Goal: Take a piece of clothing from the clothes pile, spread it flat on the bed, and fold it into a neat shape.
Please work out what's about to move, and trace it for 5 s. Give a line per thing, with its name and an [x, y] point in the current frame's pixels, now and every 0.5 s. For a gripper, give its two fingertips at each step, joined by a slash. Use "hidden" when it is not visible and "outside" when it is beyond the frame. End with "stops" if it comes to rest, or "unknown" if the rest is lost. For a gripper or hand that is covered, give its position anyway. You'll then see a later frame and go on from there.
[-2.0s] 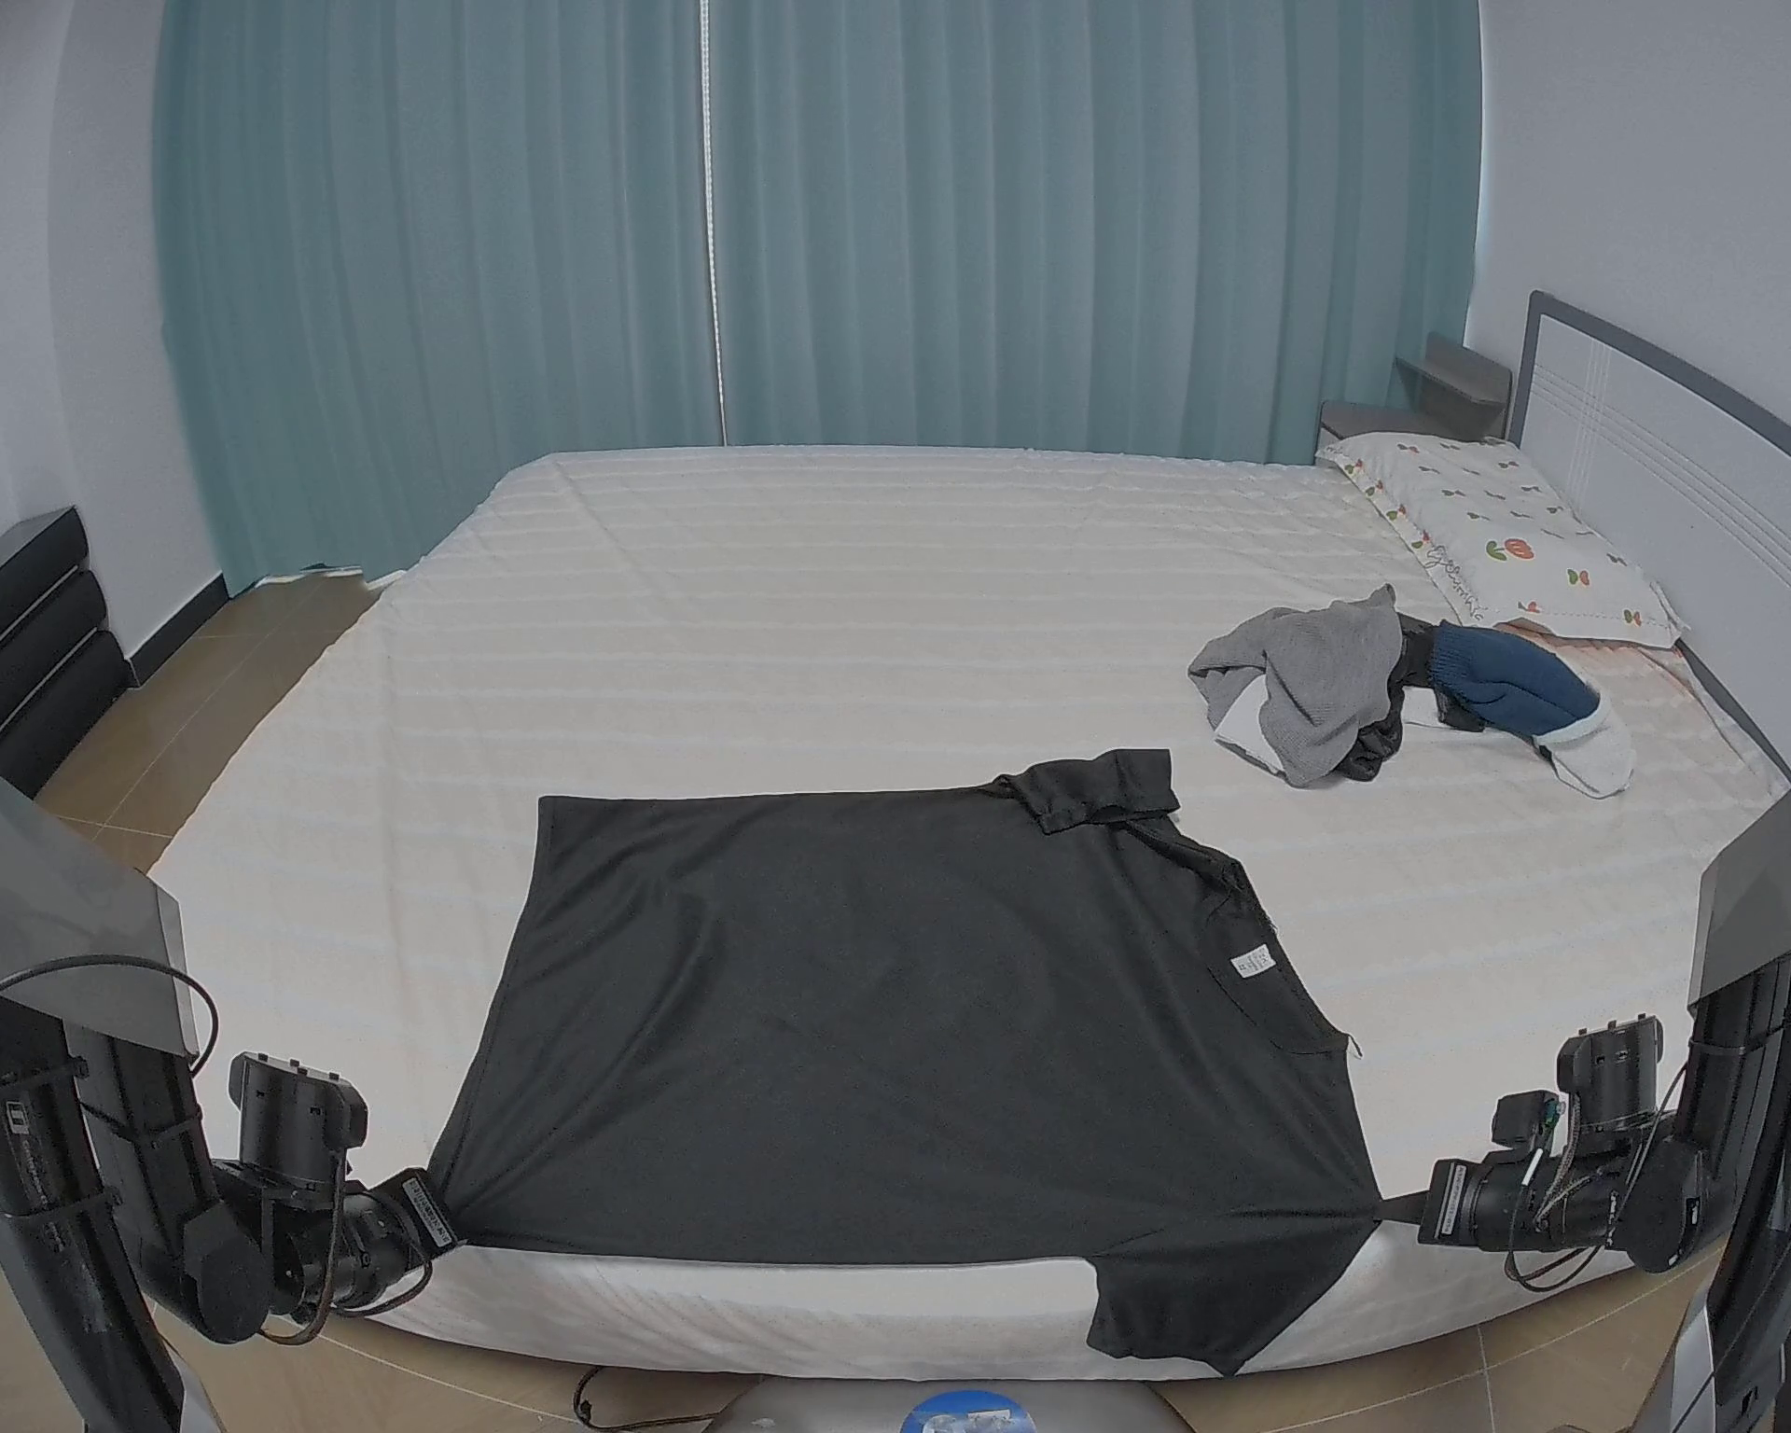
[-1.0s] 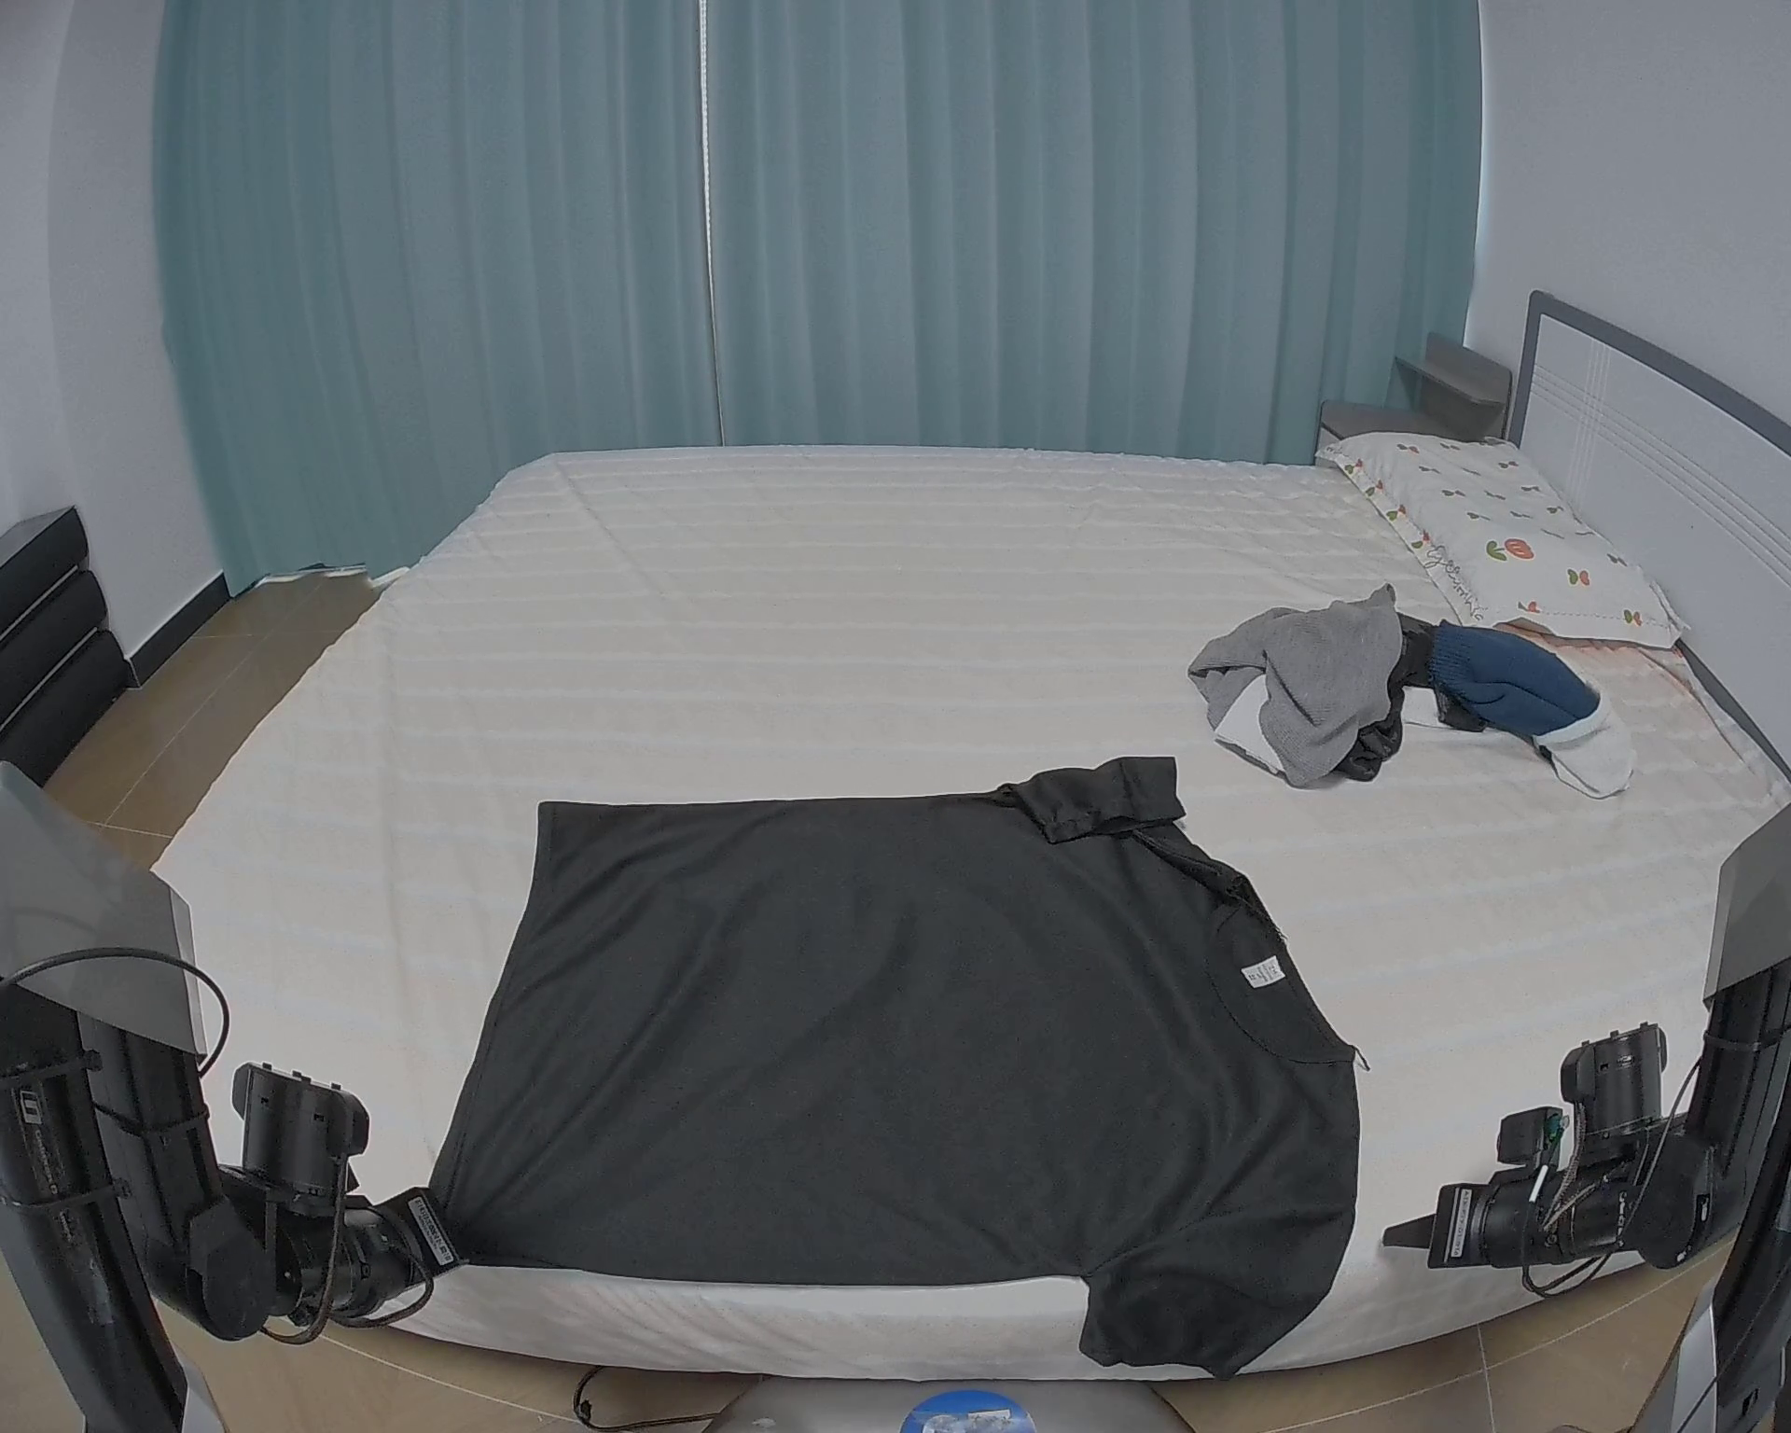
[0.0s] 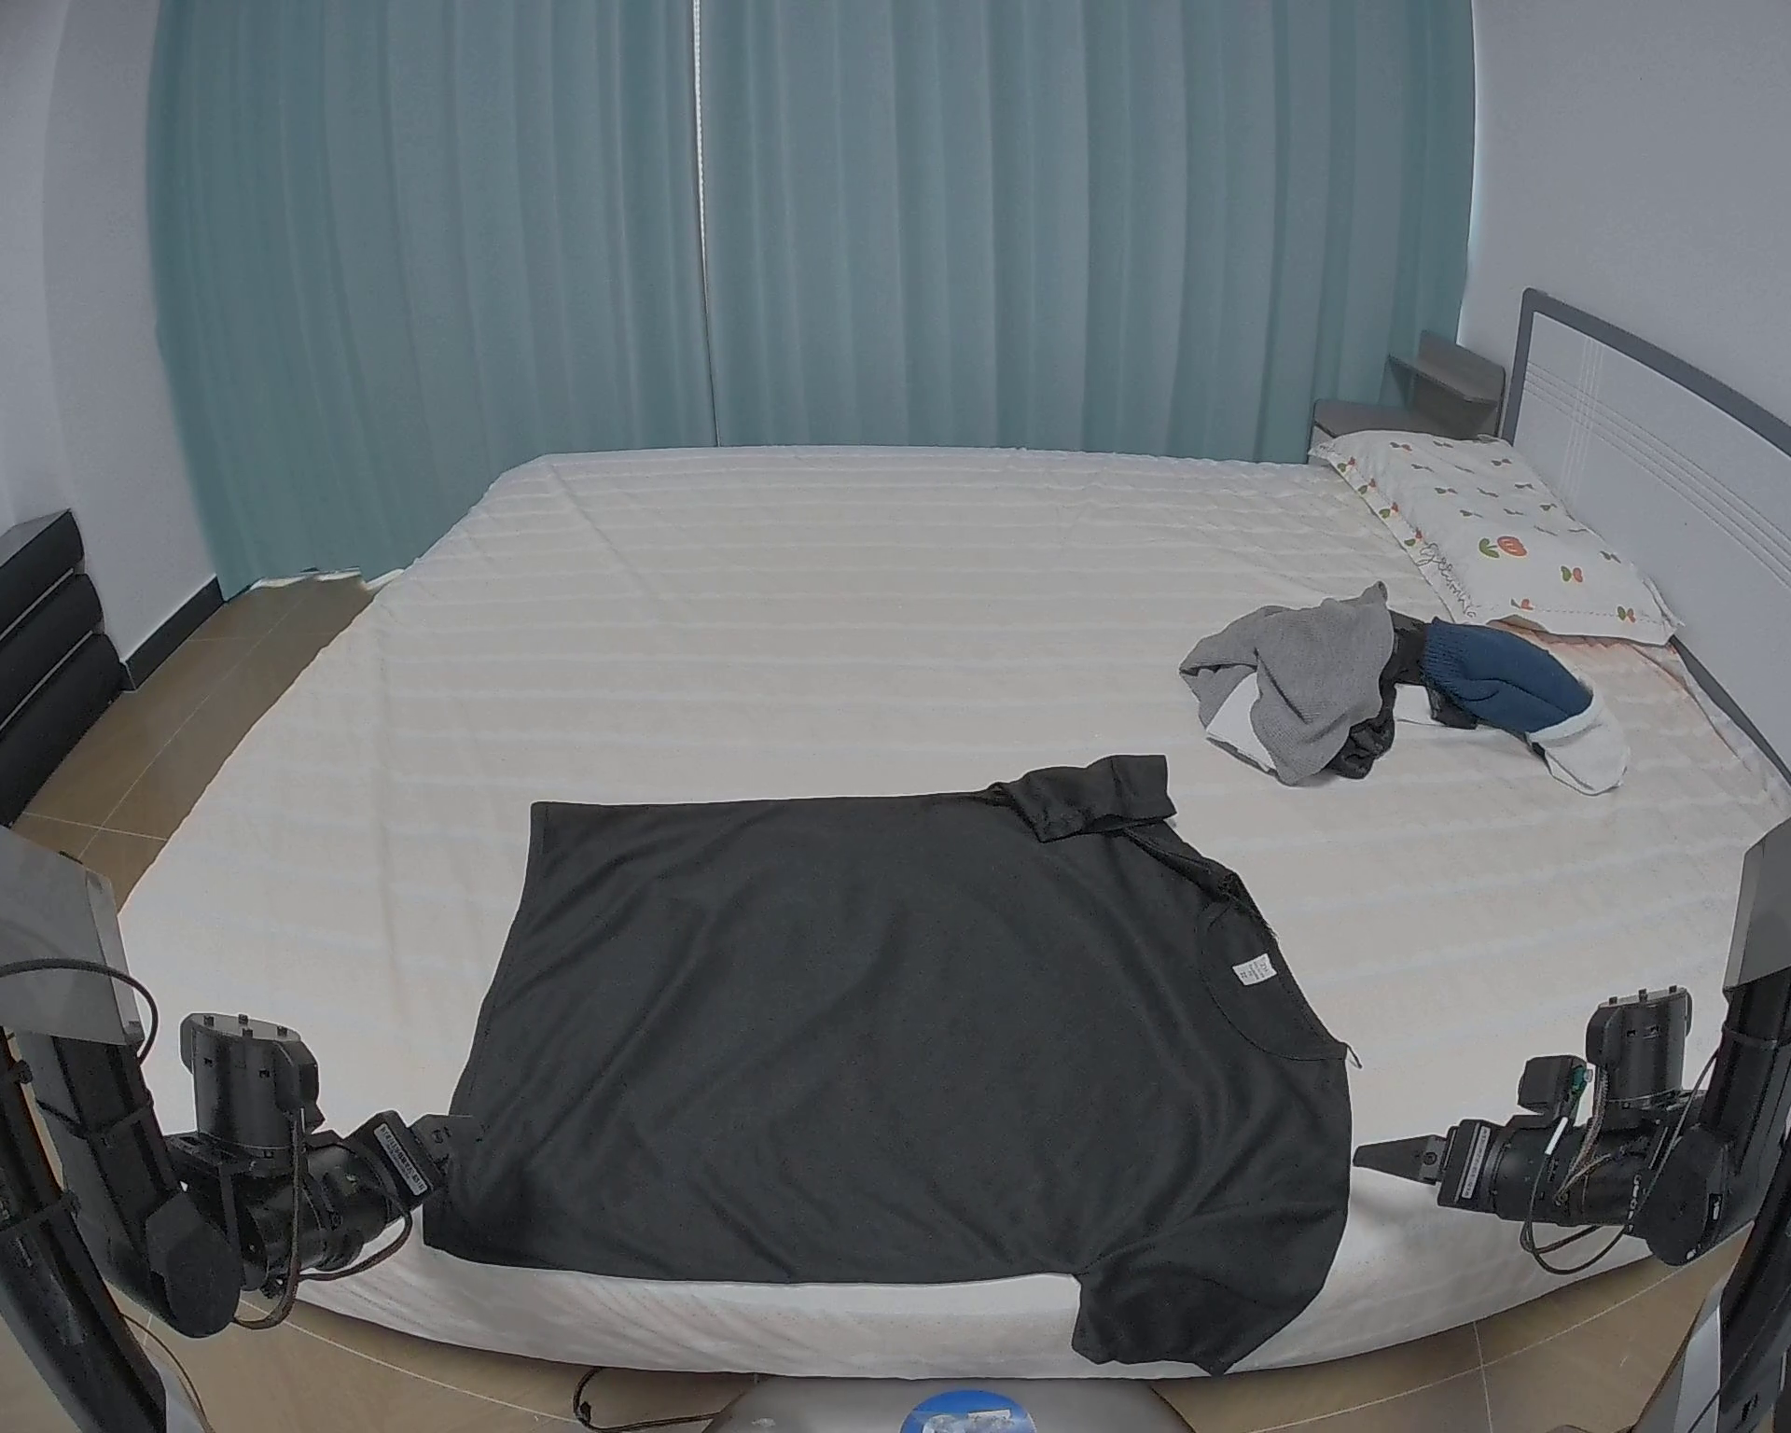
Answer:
black T-shirt: [918, 1052] [985, 1052] [1003, 1096] stops
robot's left gripper: [381, 1193]/[471, 1129] [384, 1187]/[470, 1121] [399, 1184]/[479, 1112] [416, 1186]/[490, 1108] [424, 1188]/[495, 1106] [437, 1191]/[504, 1104] [442, 1192]/[509, 1105] [444, 1195]/[510, 1108] [443, 1194]/[508, 1104] [445, 1176]/[508, 1084] [446, 1175]/[509, 1083]
robot's right gripper: [1363, 1138]/[1441, 1159] [1357, 1082]/[1428, 1118] [1330, 1027]/[1392, 1083] [1267, 933]/[1329, 1005] [1194, 798]/[1258, 886] [1128, 796]/[1200, 876] [1118, 803]/[1192, 876] [1122, 688]/[1186, 749] [1155, 687]/[1217, 737] [1159, 711]/[1219, 771] [1127, 763]/[1189, 821]

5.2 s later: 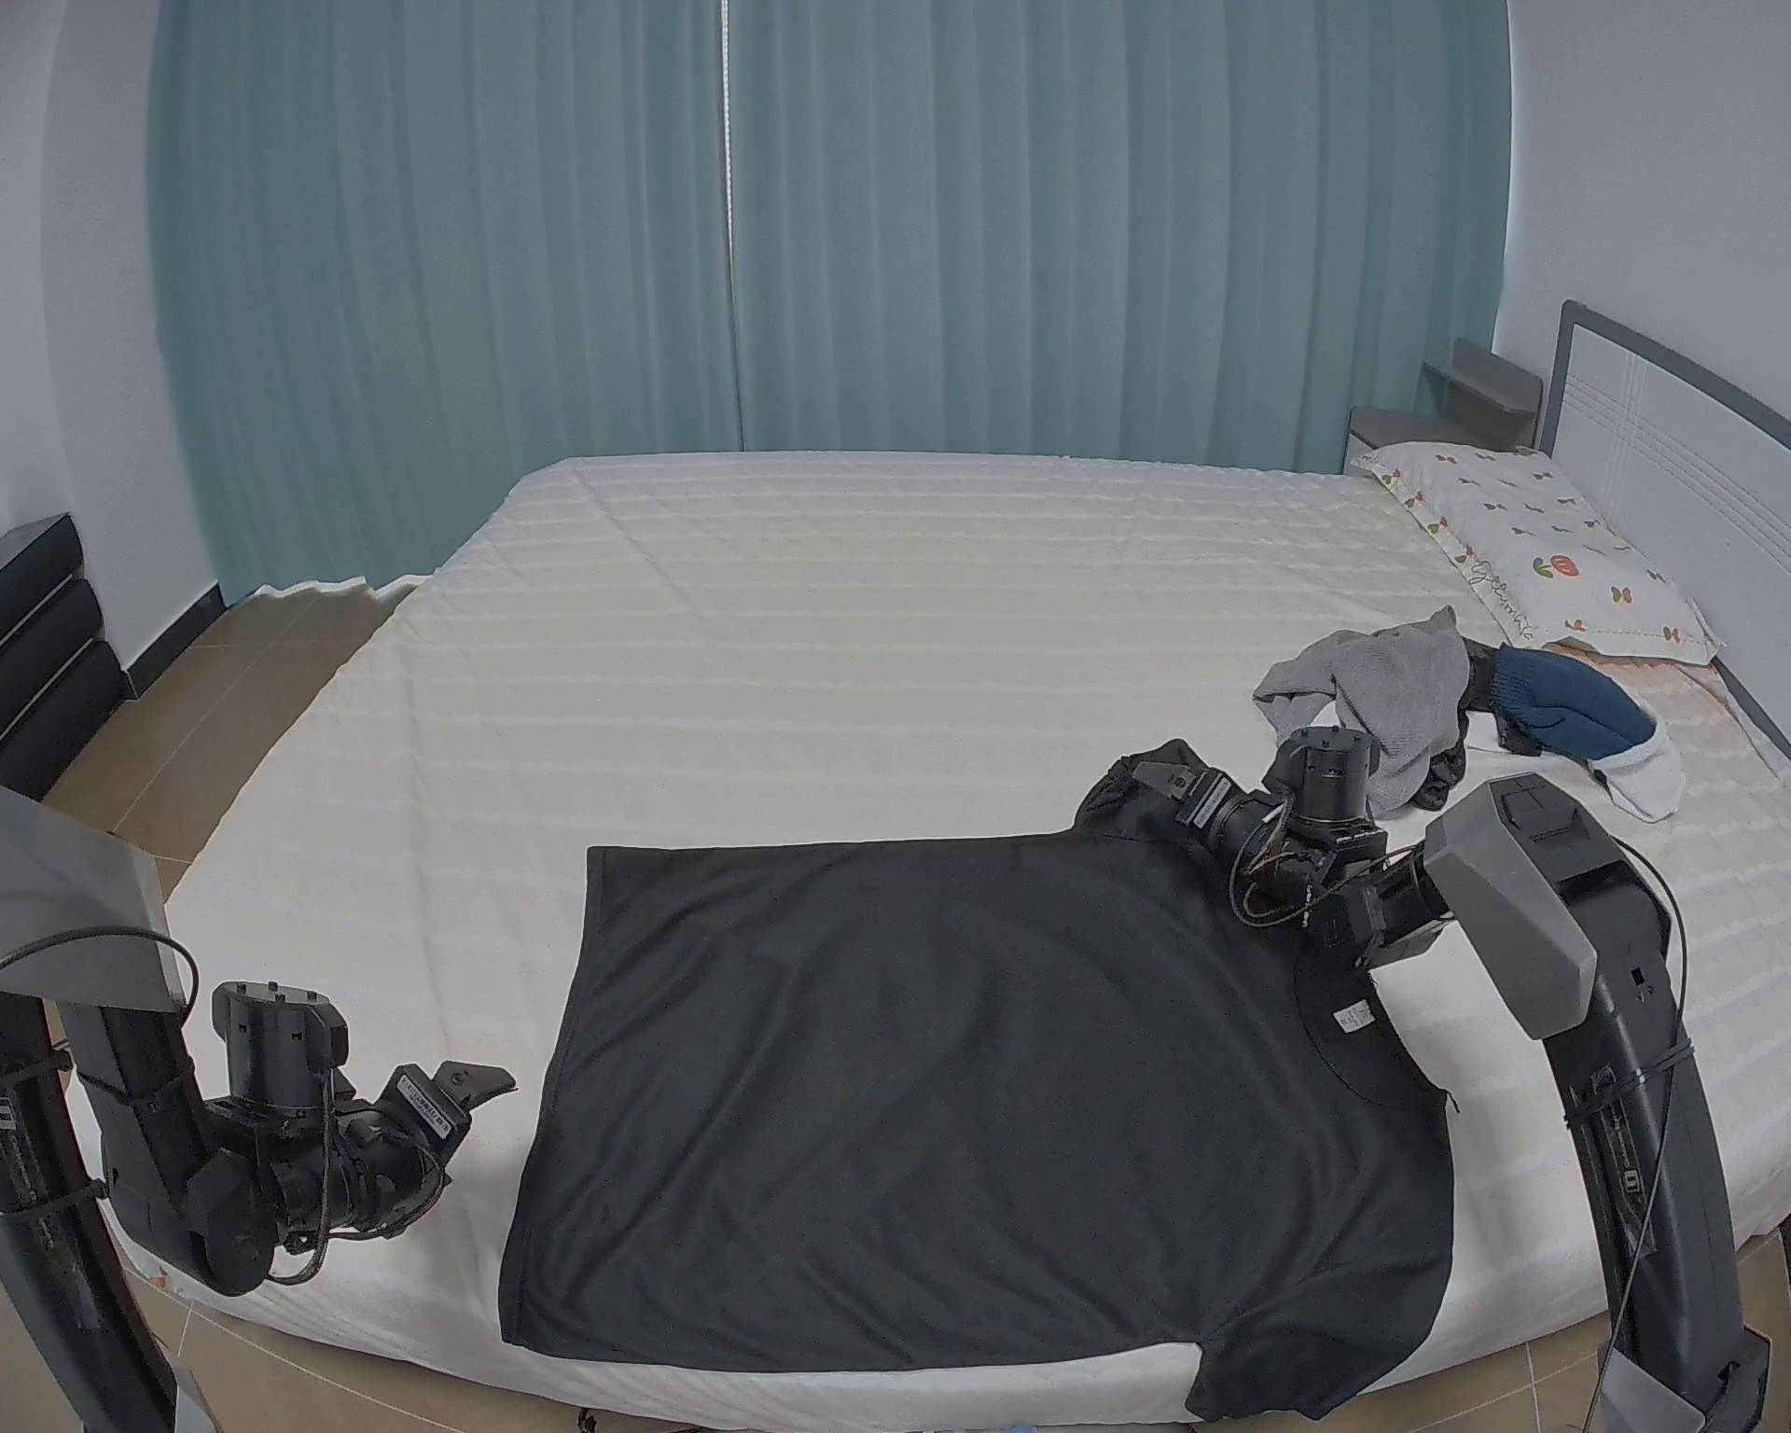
robot's left gripper: [446, 1175]/[509, 1083] [446, 1168]/[508, 1075] [457, 1096]/[519, 1002] [514, 909]/[576, 818] [569, 875]/[634, 798] [600, 863]/[616, 845] [602, 854]/[606, 849] [603, 855]/[606, 850] [592, 837]/[596, 833] [585, 794]/[589, 790] [588, 801]/[592, 797]
robot's right gripper: [1157, 757]/[1217, 815] [1231, 725]/[1286, 786] [1238, 734]/[1299, 789] [1235, 738]/[1298, 790] [1230, 746]/[1294, 797] [1226, 757]/[1294, 799] [1226, 772]/[1296, 809] [1230, 786]/[1286, 817] [1264, 780]/[1268, 783] [1295, 713]/[1298, 716] [1287, 741]/[1291, 743]

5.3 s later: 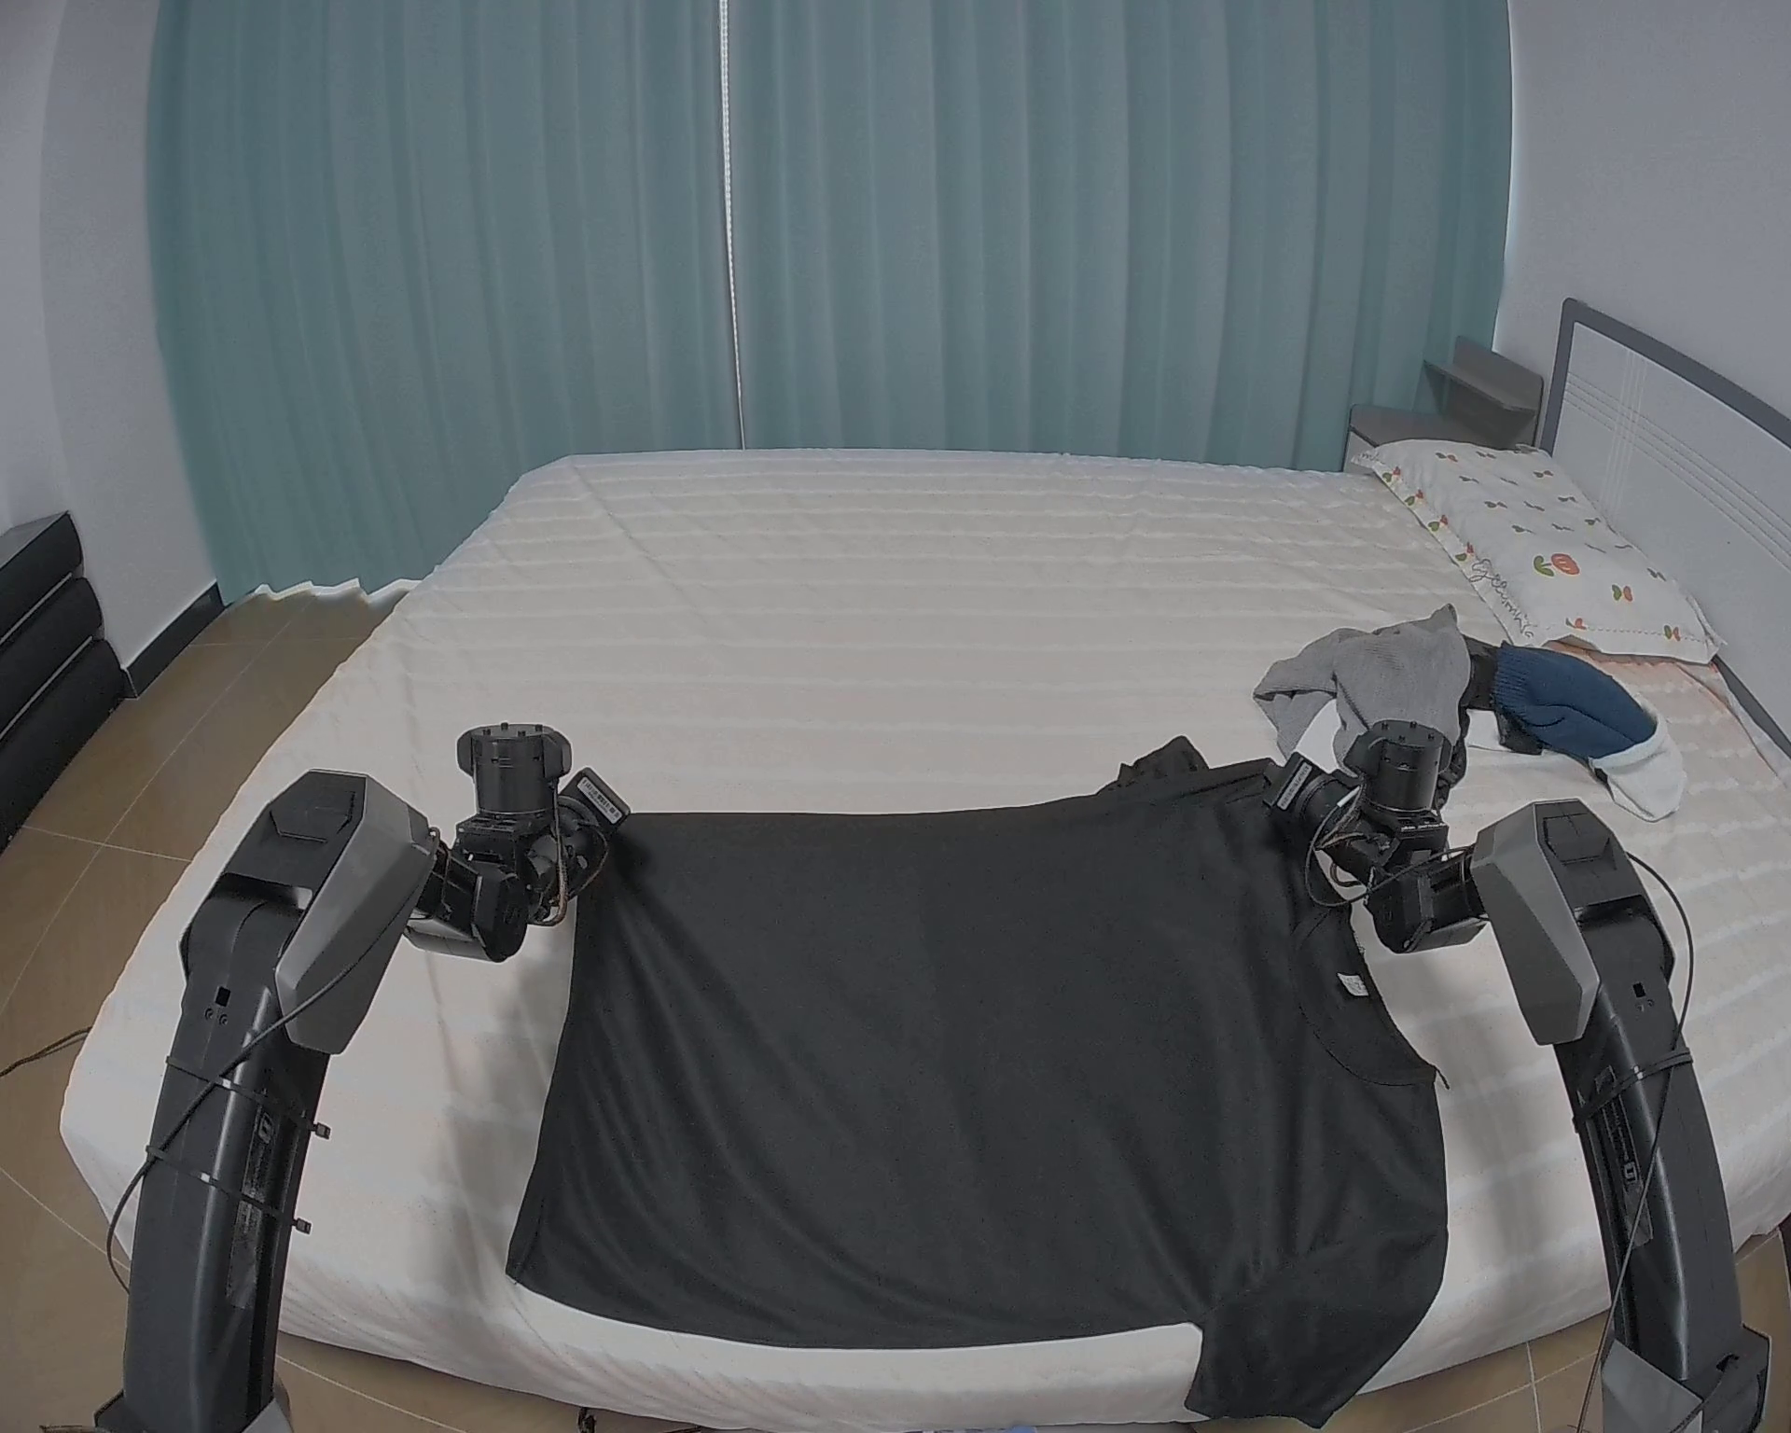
black T-shirt: [1013, 1080] [1013, 1083] [1013, 1083] [1006, 1056] [999, 1029] [988, 1008] [958, 1013] [940, 1016] stops
robot's left gripper: [592, 817]/[596, 812] [560, 860]/[626, 790] [517, 884]/[584, 808] [479, 985]/[549, 895] [482, 1174]/[550, 1073] [493, 1169]/[548, 1055] [481, 1190]/[548, 1089] [460, 1200]/[536, 1115] [458, 1201]/[532, 1120] [475, 1189]/[479, 1184] [450, 1208]/[455, 1203]
robot's right gripper: [1278, 763]/[1283, 766] [1251, 737]/[1314, 783] [1288, 770]/[1353, 823] [1339, 896]/[1405, 956] [1380, 1047]/[1437, 1109] [1376, 1075]/[1434, 1133] [1371, 1089]/[1430, 1145] [1368, 1098]/[1428, 1154] [1366, 1102]/[1427, 1158] [1364, 1107]/[1426, 1162] [1354, 1139]/[1422, 1182]

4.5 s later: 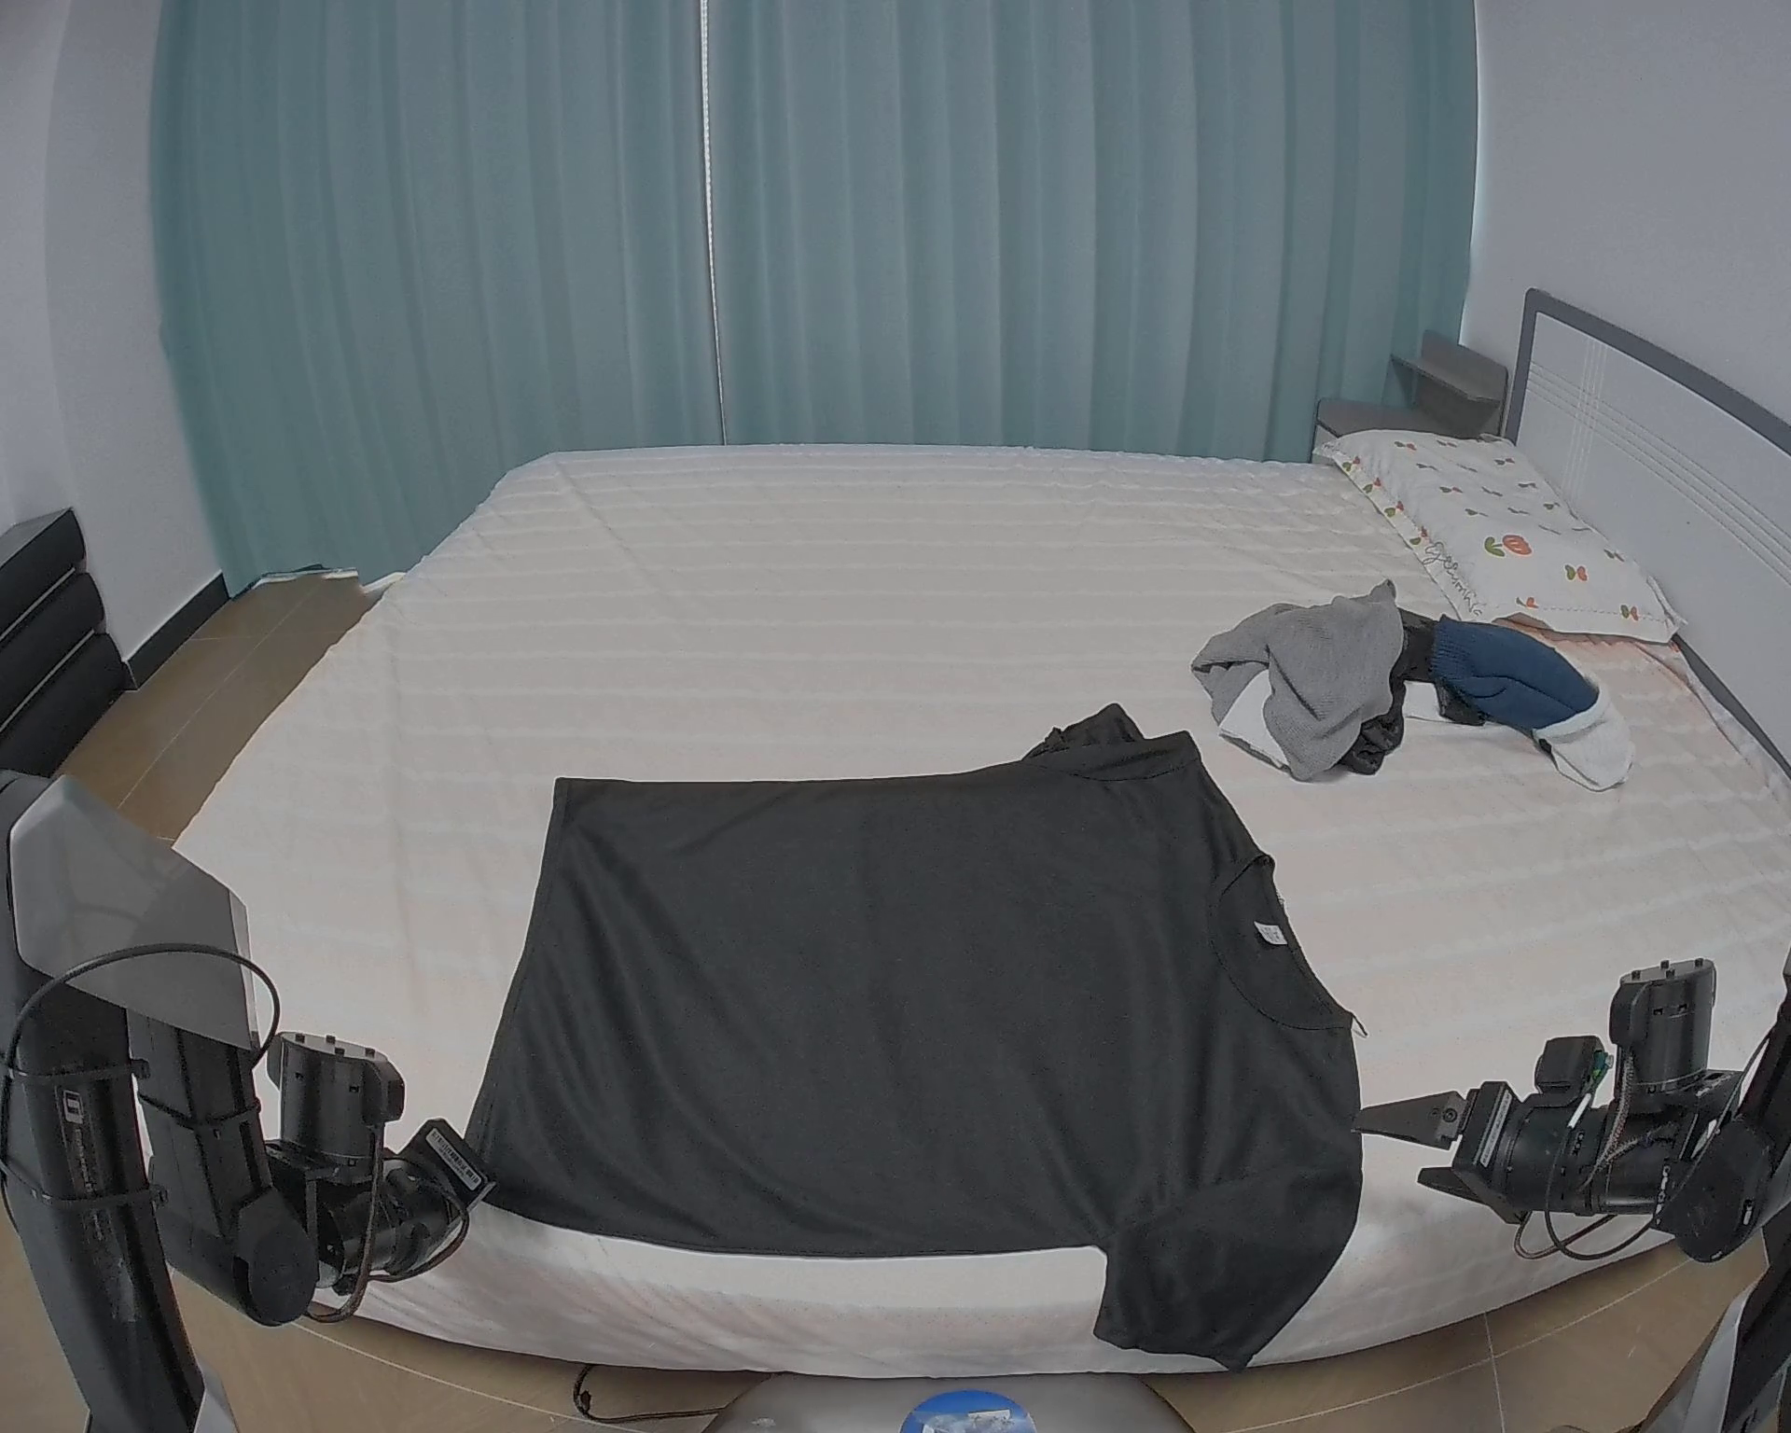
robot's left gripper: [475, 1189]/[479, 1184] [450, 1208]/[455, 1203] [441, 1203]/[446, 1198] [443, 1206]/[447, 1201] [450, 1206]/[455, 1201] [454, 1207]/[459, 1203] [454, 1208]/[459, 1203] [459, 1212]/[464, 1208] [459, 1212]/[464, 1208] [453, 1219]/[458, 1215] [446, 1219]/[452, 1215]
robot's right gripper: [1364, 1107]/[1426, 1162] [1354, 1139]/[1422, 1182] [1322, 1109]/[1388, 1151] [1336, 1111]/[1344, 1116] [1341, 1027]/[1344, 1029] [1310, 987]/[1346, 1011] [1301, 1086]/[1361, 1126] [1259, 1142]/[1323, 1176] [1300, 1158]/[1304, 1160] [1339, 1163]/[1343, 1165] [1352, 1239]/[1356, 1241]

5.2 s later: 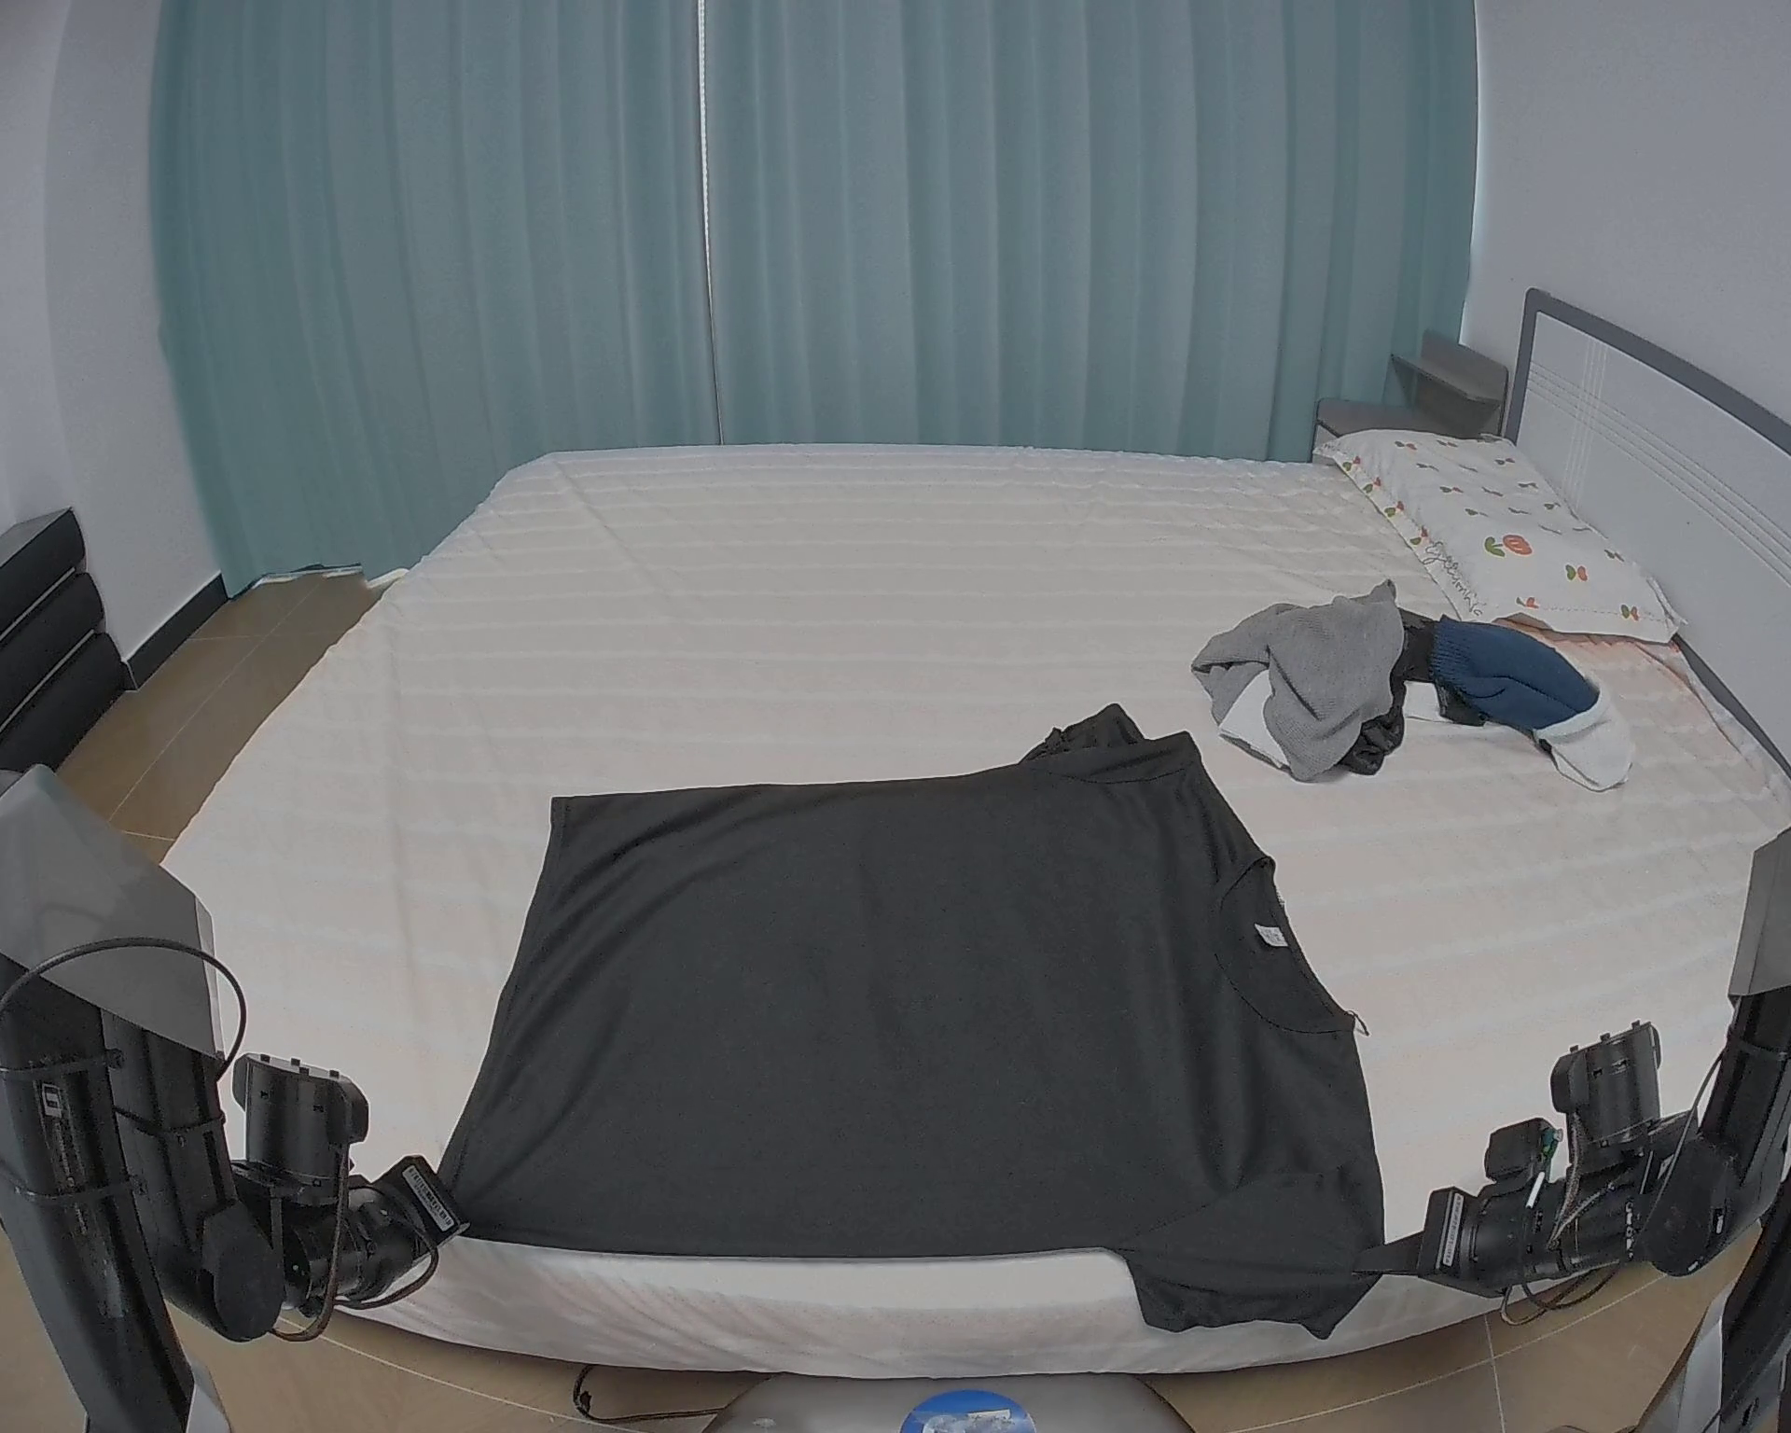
black T-shirt: [937, 1019] [946, 1052] [949, 1092] [950, 1100] [951, 1103] [946, 1045] stops
robot's left gripper: [439, 1221]/[444, 1217] [434, 1252]/[440, 1248] [419, 1297]/[426, 1295] [408, 1324]/[415, 1322] [403, 1236]/[410, 1234] [405, 1134]/[410, 1130] [411, 1103]/[417, 1099] [434, 1086]/[440, 1082] [456, 1068]/[462, 1064] [471, 1081]/[477, 1078] [444, 1109]/[525, 1055]
robot's right gripper: [1364, 1250]/[1369, 1252] [1390, 1292]/[1394, 1293] [1413, 1321]/[1418, 1321] [1431, 1350]/[1436, 1349] [1440, 1267]/[1445, 1266] [1437, 1117]/[1442, 1118] [1435, 1100]/[1440, 1101] [1417, 1081]/[1422, 1082] [1386, 1052]/[1391, 1054] [1362, 1047]/[1367, 1049] [1311, 1029]/[1382, 1063]

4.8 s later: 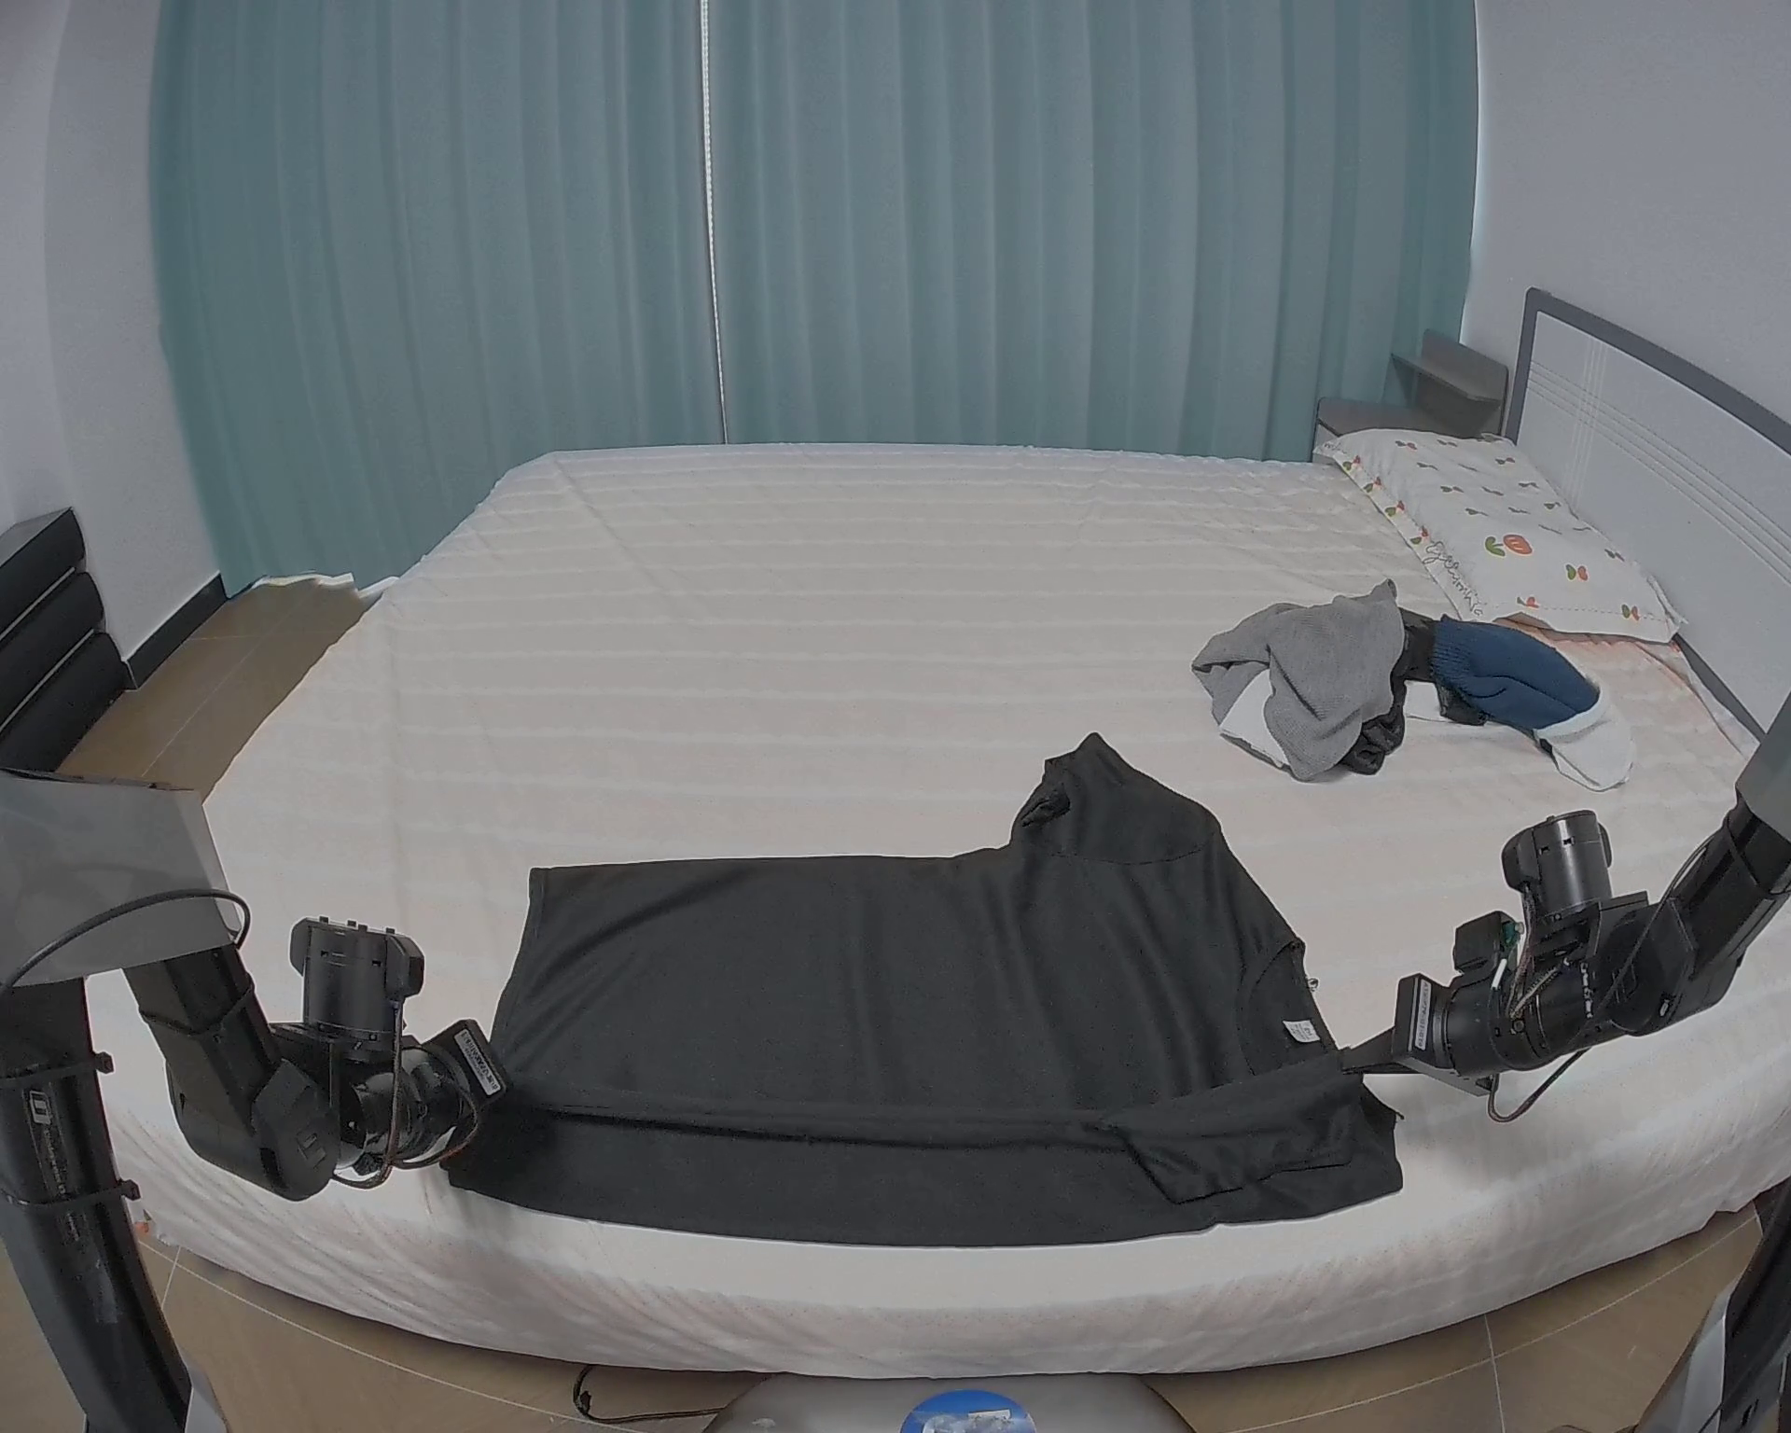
robot's left gripper: [471, 1085]/[491, 1073] [438, 1104]/[522, 1031] [466, 1114]/[529, 1018] [463, 1117]/[522, 1018] [464, 1119]/[523, 1021] [464, 1120]/[523, 1022] [464, 1121]/[523, 1023] [464, 1121]/[523, 1023] [464, 1121]/[523, 1023] [464, 1111]/[522, 1013] [466, 1086]/[523, 987]
robot's right gripper: [1345, 1048]/[1362, 1056] [1308, 1018]/[1386, 1076] [1261, 1039]/[1331, 1125] [1222, 1089]/[1292, 1175] [1220, 1067]/[1281, 1160] [1215, 1071]/[1279, 1162] [1259, 1109]/[1262, 1114] [1267, 1147]/[1271, 1152] [1247, 1132]/[1322, 1207] [1303, 1019]/[1369, 1097] [1277, 988]/[1339, 1068]

